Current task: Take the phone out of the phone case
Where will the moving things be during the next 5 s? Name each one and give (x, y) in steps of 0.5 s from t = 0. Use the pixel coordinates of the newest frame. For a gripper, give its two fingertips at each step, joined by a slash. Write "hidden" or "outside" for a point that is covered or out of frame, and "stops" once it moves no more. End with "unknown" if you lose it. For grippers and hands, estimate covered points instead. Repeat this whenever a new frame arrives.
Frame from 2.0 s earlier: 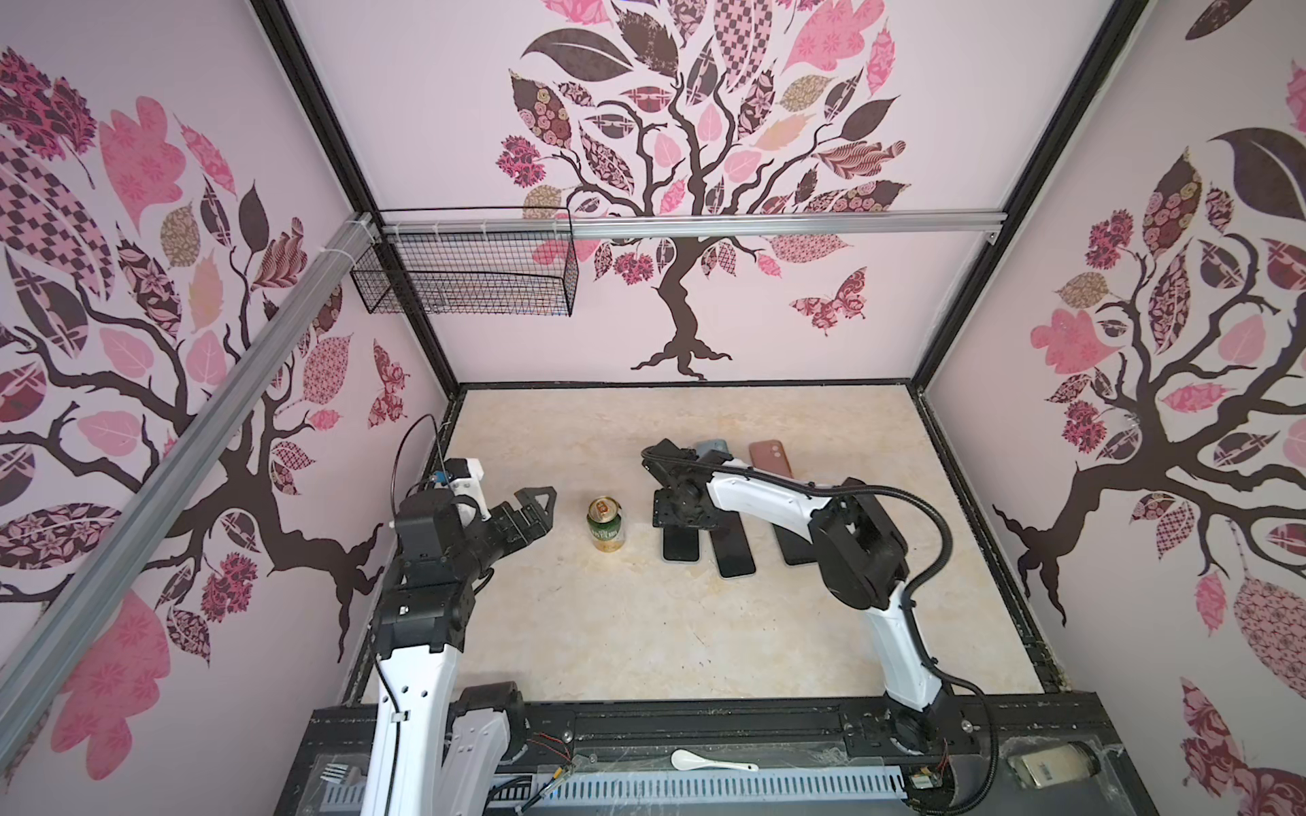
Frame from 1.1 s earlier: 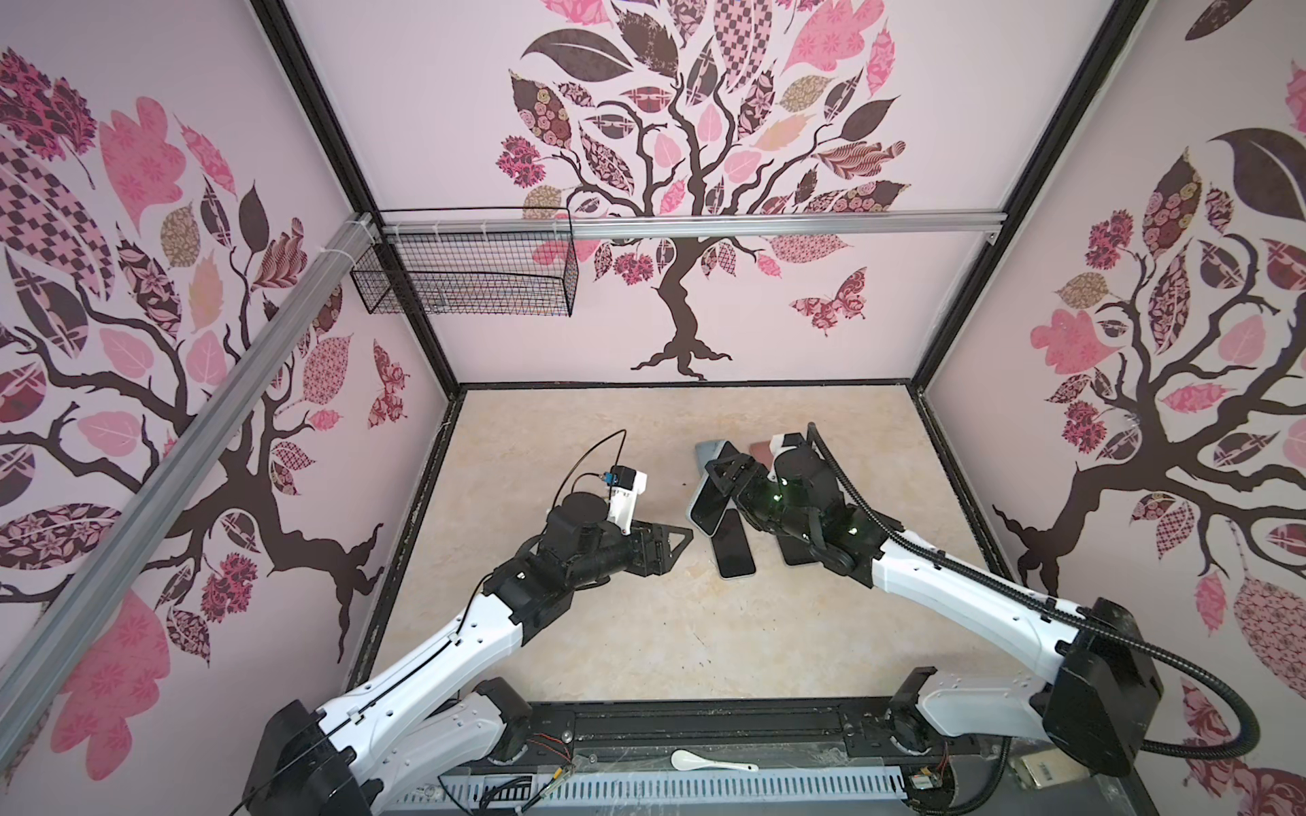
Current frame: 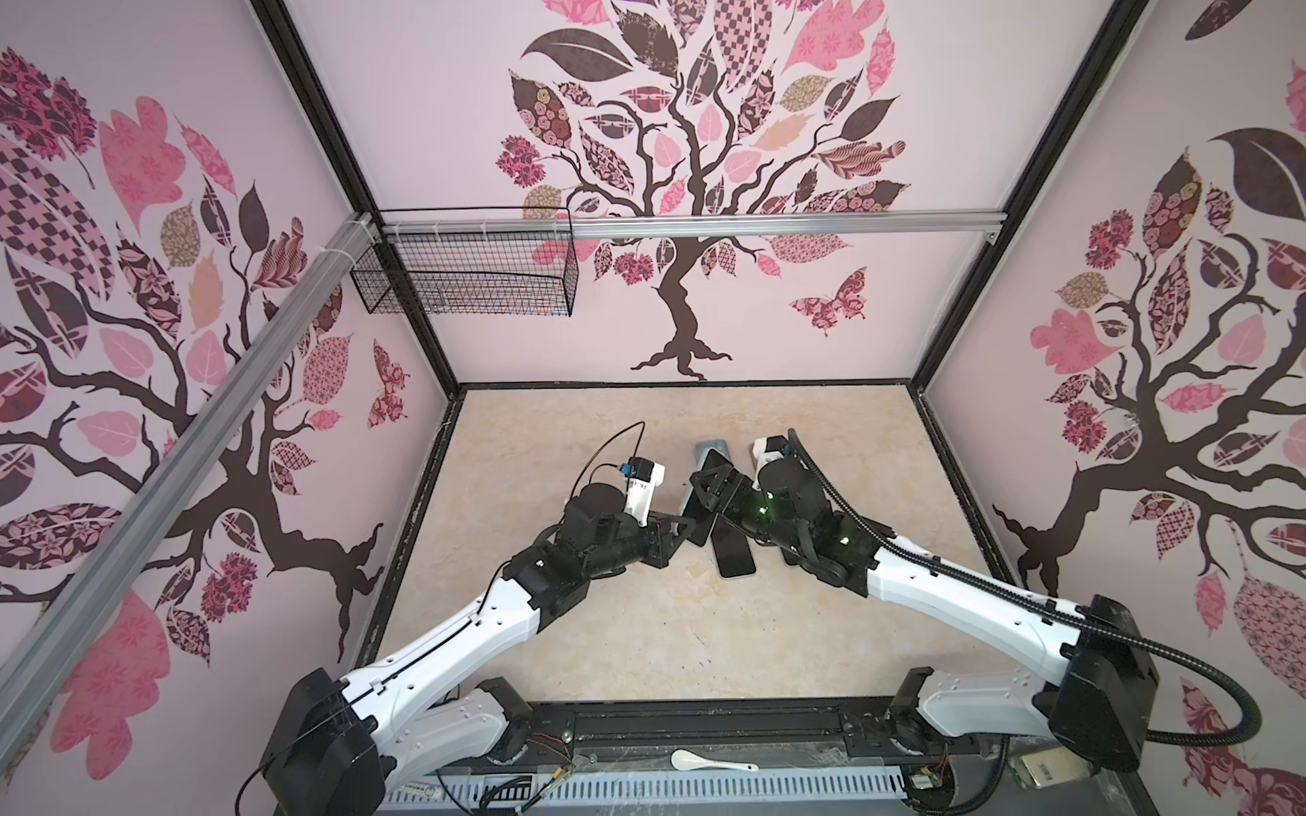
black smartphone: (702, 506) (690, 500) (665, 508) (641, 504) (657, 536) (683, 559) (690, 565) stops
light blue phone case: (702, 506) (690, 500) (665, 508) (641, 504) (657, 534) (683, 557) (690, 563) stops
robot's left gripper: (688, 522)/(693, 523) (678, 523)/(682, 524) (650, 530)/(655, 531) (625, 525)/(629, 526) (629, 555)/(633, 558) (653, 570)/(655, 574) stops
robot's right gripper: (693, 477)/(719, 495) (691, 467)/(723, 487) (696, 501)/(728, 488) (722, 495)/(746, 475) (724, 518)/(735, 495) (736, 565)/(737, 536) (737, 590)/(730, 559) (738, 590)/(730, 565) stops

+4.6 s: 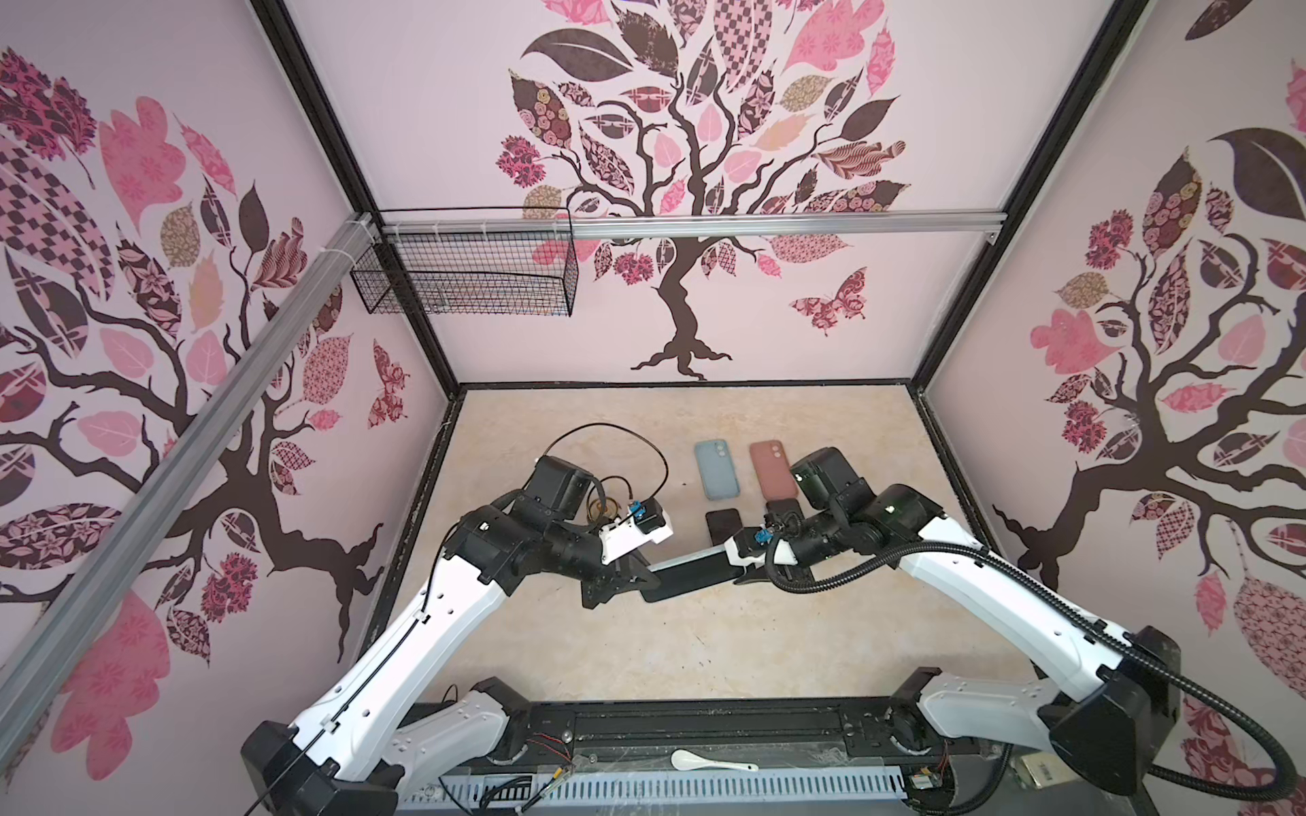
black smartphone: (688, 573) (687, 569) (686, 565) (686, 561) (684, 564) (682, 568) (680, 552) (683, 541) (687, 543) (689, 546) (691, 552)
light blue phone case: (688, 571) (687, 567) (686, 563) (686, 559) (684, 563) (682, 567) (680, 551) (683, 539) (687, 541) (689, 546) (691, 552)
robot's left gripper: (655, 576)/(656, 581) (654, 568)/(654, 573) (655, 560)/(655, 565) (652, 549)/(653, 554) (652, 546)/(652, 551) (649, 551)/(649, 555) (648, 532)/(648, 536) (648, 527)/(648, 533) (651, 529)/(651, 534) stops
robot's right gripper: (736, 584)/(732, 571) (734, 582)/(731, 573) (734, 584)/(732, 576) (732, 583)/(729, 574) (730, 591)/(727, 582) (726, 591)/(726, 591) (732, 575)/(731, 562) (729, 580)/(725, 544) (727, 569)/(724, 551) (729, 573)/(727, 560) (735, 583)/(732, 572)

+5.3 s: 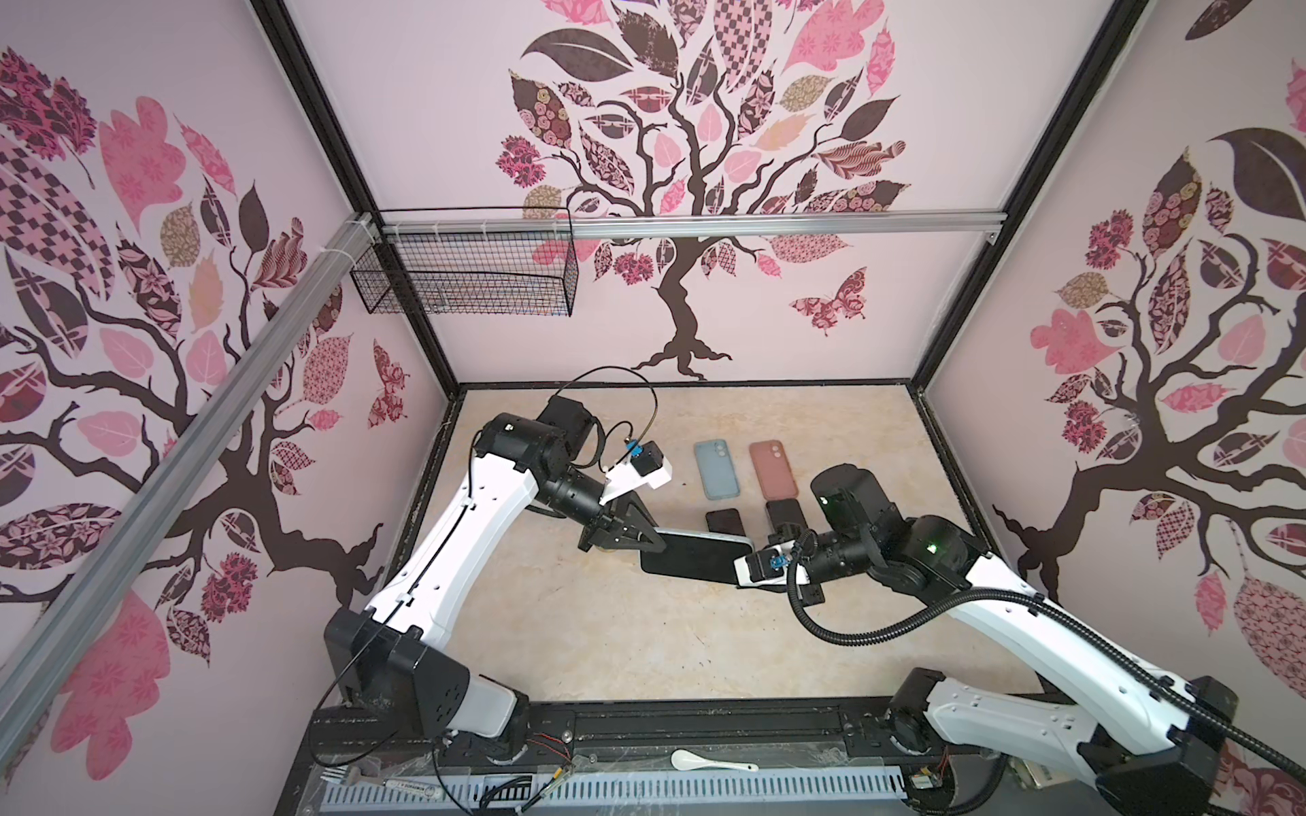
black smartphone: (694, 557) (694, 559) (700, 559) (702, 549) (688, 522) (686, 487) (692, 479) (694, 481) stops
light blue phone case: (694, 557) (694, 559) (700, 559) (702, 549) (688, 520) (686, 485) (691, 477) (694, 479) stops
robot's left gripper: (662, 538)/(662, 543) (662, 543)/(662, 548) (667, 545)/(666, 549) (667, 539)/(666, 544) (649, 523)/(650, 529) (648, 487)/(650, 493) (657, 496)/(658, 502) stops
robot's right gripper: (736, 587)/(734, 577) (733, 588)/(732, 579) (738, 579)/(736, 571) (739, 555)/(739, 549) (744, 532)/(755, 501) (745, 510)/(759, 479) (740, 492)/(755, 462) (748, 487)/(764, 459) (738, 497)/(751, 469) stops

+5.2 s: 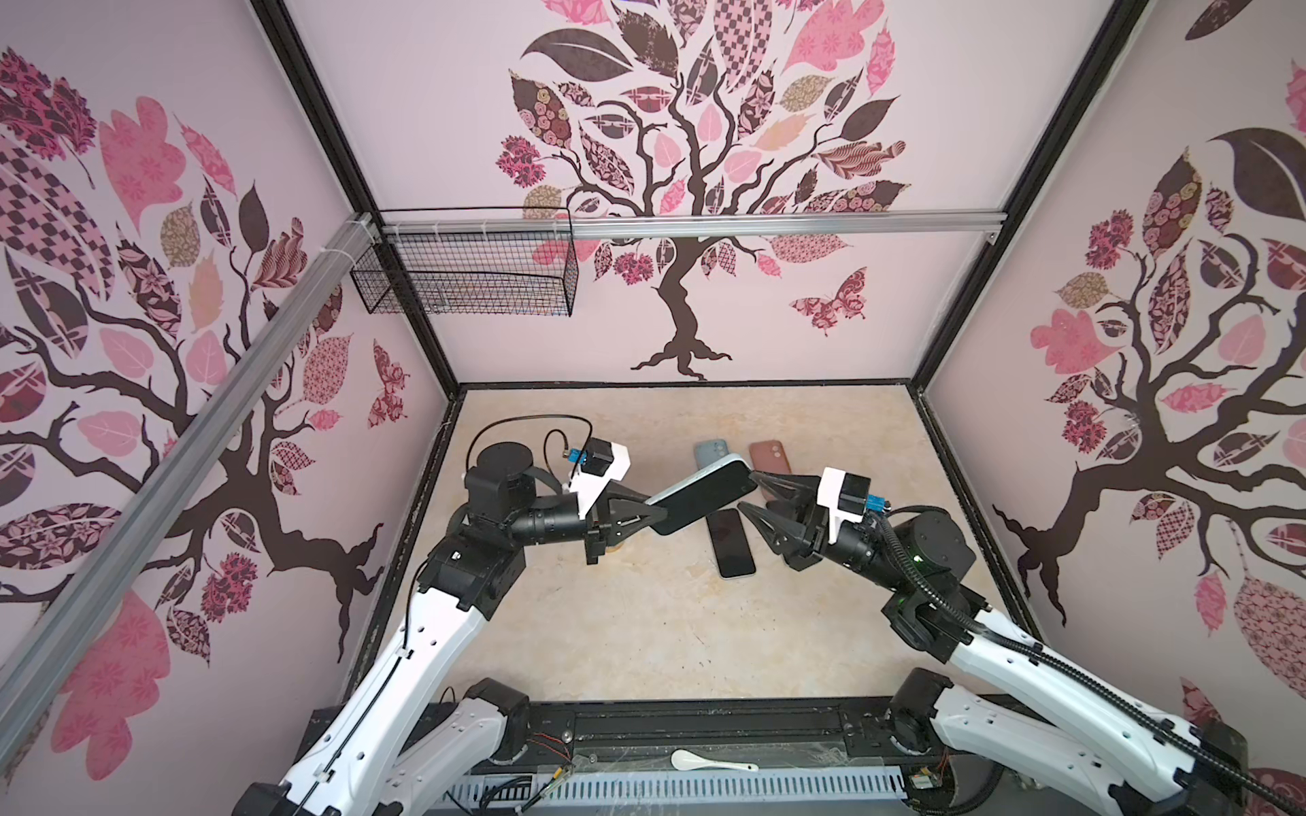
black smartphone: (700, 494) (696, 483) (696, 486) (698, 486) (698, 490) (694, 498) (691, 506) (687, 515) (692, 525) (701, 532) (703, 519)
light blue phone case: (700, 492) (694, 481) (696, 483) (698, 483) (698, 488) (694, 496) (691, 505) (687, 514) (692, 523) (699, 530) (701, 517)
robot's left gripper: (663, 505)/(665, 511) (658, 497)/(660, 503) (660, 499)/(661, 505) (663, 503)/(664, 509) (664, 508)/(666, 514) (668, 524)/(669, 529) (665, 533)/(666, 538) (660, 547)/(661, 552) (662, 559)/(663, 564) (668, 554)/(668, 560) (680, 533)/(681, 539)
robot's right gripper: (740, 502)/(752, 474) (748, 497)/(762, 470) (741, 503)/(754, 475) (740, 500)/(753, 473) (739, 502)/(750, 474) (735, 501)/(744, 471) (729, 504)/(738, 477) (721, 513)/(728, 486) (711, 528)/(716, 502) (720, 541)/(718, 514) (719, 515)/(718, 493)

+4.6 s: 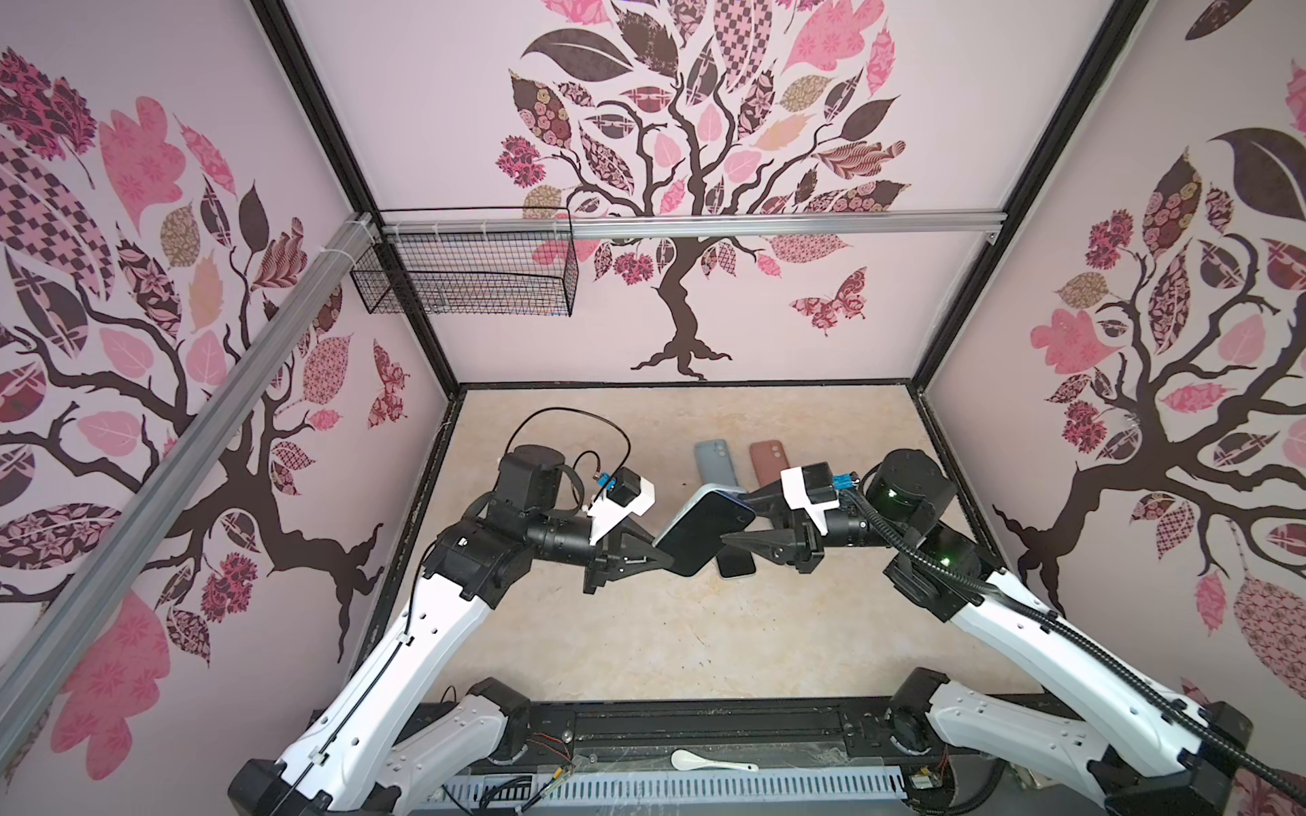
black smartphone: (702, 530) (704, 516) (705, 502) (712, 504) (729, 520) (742, 528) (745, 530) (744, 532) (739, 537) (741, 542) (749, 544)
light blue phone case: (700, 528) (701, 514) (703, 500) (710, 501) (727, 516) (738, 523) (741, 524) (740, 524) (731, 524) (709, 516) (680, 502)
robot's left gripper: (671, 552)/(671, 557) (681, 528)/(681, 534) (681, 514)/(682, 521) (669, 495)/(677, 515) (648, 480)/(666, 502) (698, 507)/(711, 534) (712, 515)/(723, 535) (715, 520)/(722, 532) (715, 525)/(716, 527) (708, 522)/(709, 524) (669, 483)/(671, 485)
robot's right gripper: (721, 542)/(718, 514) (718, 510)/(717, 489) (715, 485)/(715, 476) (713, 494)/(713, 486) (718, 517)/(720, 510) (713, 537)/(713, 530) (709, 541)/(709, 533) (710, 545)/(710, 538) (711, 547)/(710, 540) (707, 552)/(707, 544) (710, 581)/(709, 573)

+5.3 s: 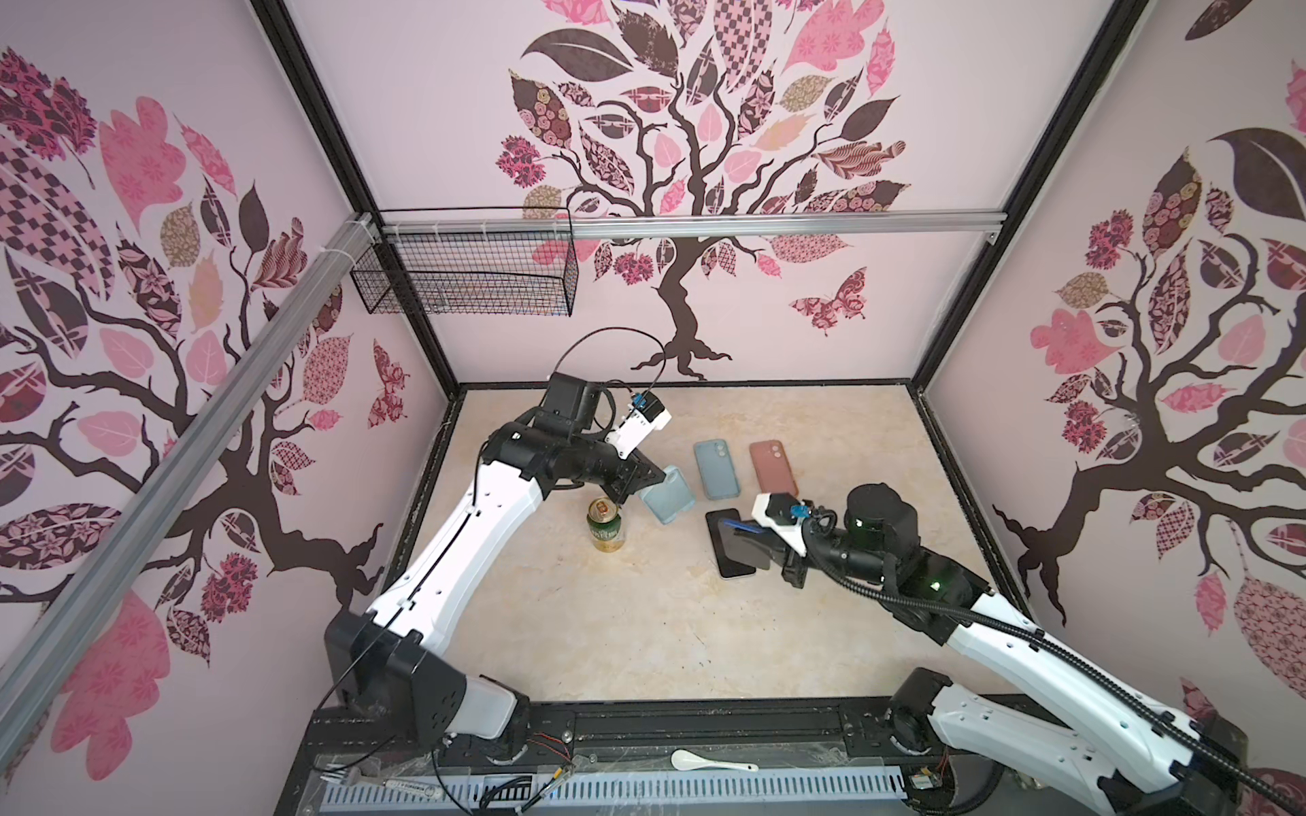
black smartphone: (753, 545) (759, 540) (757, 551) (758, 549) (756, 545) (741, 538) (726, 531) (724, 524) (724, 524) (717, 503) (712, 488)
robot's left gripper: (659, 474)/(661, 475) (665, 484)/(666, 485) (666, 465)/(666, 466) (664, 459)/(666, 462) (652, 415)/(670, 434) (645, 433)/(668, 456) (654, 503)/(672, 538) (691, 538)/(697, 566) (709, 552)/(709, 555) (704, 531)/(705, 535) (701, 523)/(702, 527)
robot's right gripper: (735, 533)/(737, 527) (755, 518)/(758, 514) (751, 525)/(753, 521) (749, 527)/(751, 523) (756, 517)/(759, 514) (749, 505)/(752, 502) (734, 499)/(734, 496) (740, 490)/(739, 486) (738, 491)/(737, 487) (733, 510)/(725, 493) (728, 502)/(724, 493)

